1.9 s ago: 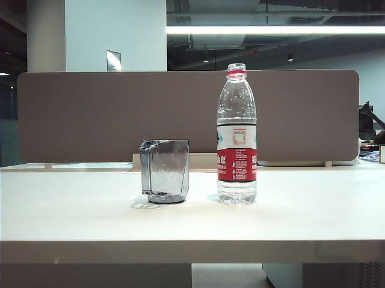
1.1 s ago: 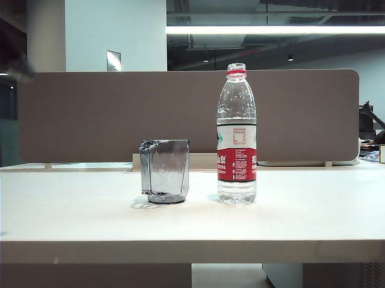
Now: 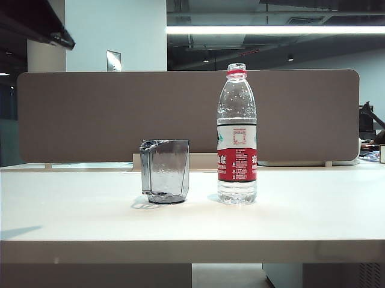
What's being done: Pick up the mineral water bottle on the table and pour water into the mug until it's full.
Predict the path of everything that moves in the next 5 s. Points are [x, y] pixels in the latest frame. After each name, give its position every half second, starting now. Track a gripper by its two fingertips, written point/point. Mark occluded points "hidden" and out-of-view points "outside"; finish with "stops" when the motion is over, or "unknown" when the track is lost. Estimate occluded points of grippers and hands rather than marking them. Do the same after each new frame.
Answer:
robot's left gripper: [72, 46]/[72, 46] [58, 69]/[58, 69] stops
robot's right gripper: outside outside outside outside outside outside outside [294, 7]/[296, 7] [297, 97]/[299, 98] [316, 144]/[318, 145] [339, 164]/[342, 164]

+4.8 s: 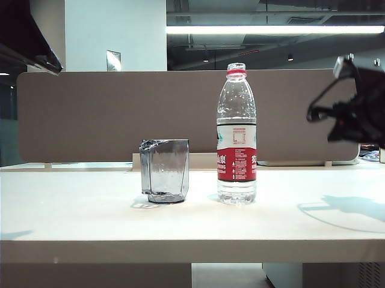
robot's right gripper: [330, 138]/[332, 139] [350, 163]/[353, 163] [312, 133]/[325, 133] [308, 142]/[321, 144] [245, 133]/[283, 137] [215, 151]/[251, 154] [208, 158]/[243, 161] [207, 158]/[241, 161] [210, 158]/[240, 161] [214, 159]/[235, 161] [221, 160]/[238, 158]

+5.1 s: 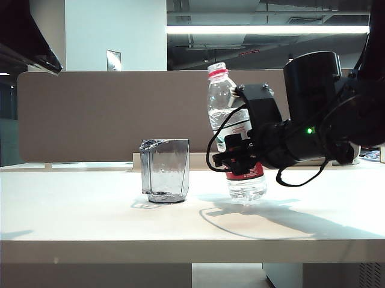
clear water bottle with red and white label: [234, 135] [235, 139] [243, 141] [245, 143] [245, 132] [243, 120] [242, 113] [242, 108] [244, 103] [246, 101] [247, 98]
robot's right gripper: [222, 160]/[238, 157] [234, 164]/[249, 155] [249, 163]/[259, 148] [256, 161]/[261, 141] [258, 142]/[260, 121] [258, 130]/[259, 109] [258, 121]/[258, 99] [259, 118]/[259, 97] [263, 108]/[263, 87] [266, 106]/[266, 85] [265, 106]/[267, 85]

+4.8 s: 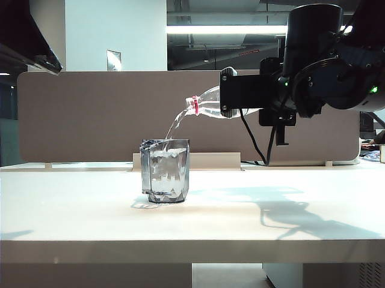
clear water bottle with red and white label: [247, 100] [247, 96] [249, 95] [247, 106] [250, 118] [252, 131] [252, 135] stops
robot's right gripper: [266, 106]/[266, 85] [265, 106]/[267, 85] [259, 107]/[269, 89] [241, 131]/[260, 127] [232, 145]/[251, 148] [232, 155]/[251, 158] [223, 158]/[257, 160] [237, 156]/[278, 155] [284, 132]/[320, 132] [325, 94]/[334, 95] [365, 132]/[367, 132]

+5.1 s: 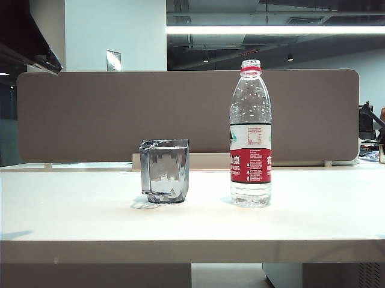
robot's left gripper: [58, 69]/[58, 69] [58, 69]/[58, 69] [58, 69]/[58, 69] [58, 69]/[58, 69] [58, 69]/[58, 69] [53, 62]/[53, 62] outside outside outside stops

